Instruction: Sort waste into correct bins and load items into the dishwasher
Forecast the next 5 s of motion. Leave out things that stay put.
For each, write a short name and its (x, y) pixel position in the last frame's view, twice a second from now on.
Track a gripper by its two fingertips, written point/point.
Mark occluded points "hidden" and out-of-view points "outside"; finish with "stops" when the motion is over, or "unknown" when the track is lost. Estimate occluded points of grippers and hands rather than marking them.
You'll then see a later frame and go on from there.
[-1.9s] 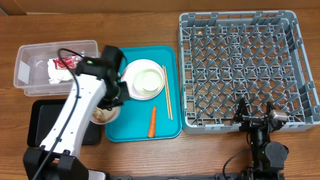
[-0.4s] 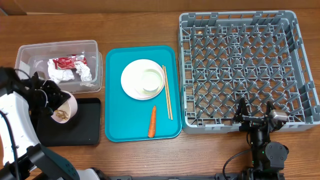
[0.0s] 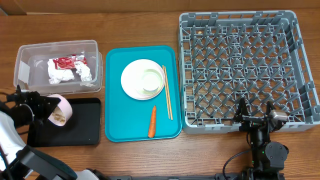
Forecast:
pink bowl: (59, 109) (65, 107) (68, 101) (65, 103) (65, 103) (55, 103) (51, 104) (51, 104) (51, 104) (54, 102) (75, 99)
rice and peanut scraps: (58, 116) (63, 121) (68, 125) (68, 127) (70, 127) stops
robot's left gripper: (60, 100)/(60, 100) (65, 101)/(65, 101) (67, 97)/(67, 96) (63, 101)/(63, 101) (64, 101)/(64, 101) (53, 100)/(53, 100) (49, 102)/(49, 102) (50, 103)/(50, 103) (50, 103)/(50, 103) (50, 99)/(50, 99) (75, 92)/(75, 92)

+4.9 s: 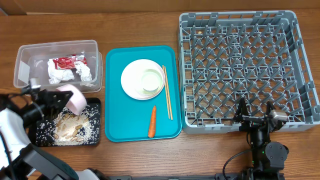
pink bowl: (71, 99) (89, 101) (107, 102) (122, 104) (126, 109) (128, 112) stops
robot's left gripper: (72, 93)/(72, 93) (92, 91)/(92, 91) (118, 97)/(118, 97) (137, 105)/(137, 105) (137, 112)/(140, 112) (135, 113)/(140, 113) (146, 114)/(151, 115) (149, 119)/(157, 120) (146, 125)/(158, 127) stops

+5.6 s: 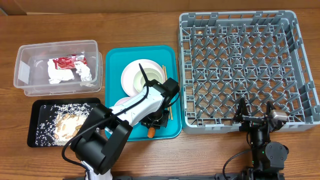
orange carrot: (153, 123) (147, 102) (128, 85) (62, 85) (57, 97) (65, 106) (69, 109) (71, 106) stops
robot's left gripper: (151, 127)/(153, 127) (149, 118)/(152, 119) (124, 83)/(127, 82) (59, 87)/(62, 85) (61, 101)/(62, 98) (71, 110)/(71, 107) (71, 112)/(72, 105) (65, 108)/(66, 98) (88, 77)/(96, 69) (134, 82)/(146, 78) (139, 83)/(145, 80)

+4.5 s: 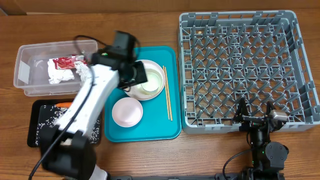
white cup: (150, 82) (150, 82) (150, 82) (149, 72) (146, 60) (144, 57) (145, 58) (145, 58) (149, 59) (160, 63) (167, 66)
robot's left gripper: (134, 82)/(146, 78) (139, 83)/(145, 80) (141, 82)/(143, 82) (138, 73)/(138, 73) (134, 62)/(134, 62) (132, 56)/(132, 56) (133, 55)/(133, 55) (133, 54)/(133, 54) (137, 55)/(137, 55) (150, 58)/(150, 58) (156, 60)/(156, 61)
robot's right gripper: (242, 99)/(268, 102) (242, 99)/(268, 102) (242, 99)/(268, 102) (242, 99)/(268, 102) (242, 99)/(268, 102) (241, 99)/(267, 102) (218, 111)/(238, 101) (215, 114)/(229, 92) (211, 83)/(212, 71) (198, 78)/(198, 68) (176, 82)/(178, 66)

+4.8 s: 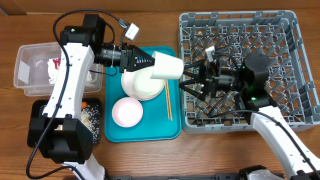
white cup: (167, 66) (167, 66) (167, 66) (168, 66) (168, 66) (167, 66) (165, 67) (165, 65) (188, 56) (214, 46) (232, 41)
robot's left gripper: (155, 60)/(155, 60) (158, 62)/(158, 62) (158, 60)/(158, 60) (158, 60)/(158, 60) (158, 60)/(158, 60) (159, 60)/(159, 60) (158, 59)/(159, 61) (143, 53)/(145, 55) (142, 55)/(144, 56) (146, 60)/(147, 61) (153, 65)/(153, 65)
robot's right gripper: (180, 85)/(181, 69) (174, 81)/(177, 63) (172, 76)/(175, 64) (173, 76)/(175, 63) (172, 78)/(175, 61) (171, 76)/(174, 62) (169, 76)/(172, 63) (169, 73)/(173, 62) (193, 56)/(201, 52) (228, 31)/(241, 34) (231, 45)/(247, 49)

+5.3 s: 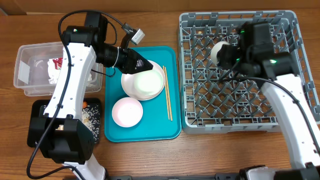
white cup: (221, 53) (221, 69) (219, 71) (218, 79) (214, 85) (209, 85) stops
pale green bowl: (148, 82) (148, 82) (148, 82) (148, 82) (148, 82) (148, 82) (148, 82) (148, 82) (148, 82) (148, 81) (152, 73)
robot's left gripper: (151, 66)/(152, 66) (150, 66)/(152, 67) (149, 66)/(152, 68) (148, 66)/(152, 68) (148, 67)/(151, 69) (147, 67)/(151, 69) (123, 67)/(133, 66) (128, 76)/(139, 74) (131, 83)/(139, 82) (135, 84)/(135, 84) (134, 70)/(134, 70)
robot's right gripper: (218, 57)/(234, 59) (218, 71)/(234, 72) (215, 73)/(231, 74) (213, 78)/(229, 78) (211, 85)/(226, 85) (205, 84)/(230, 84) (192, 69)/(216, 72) stops

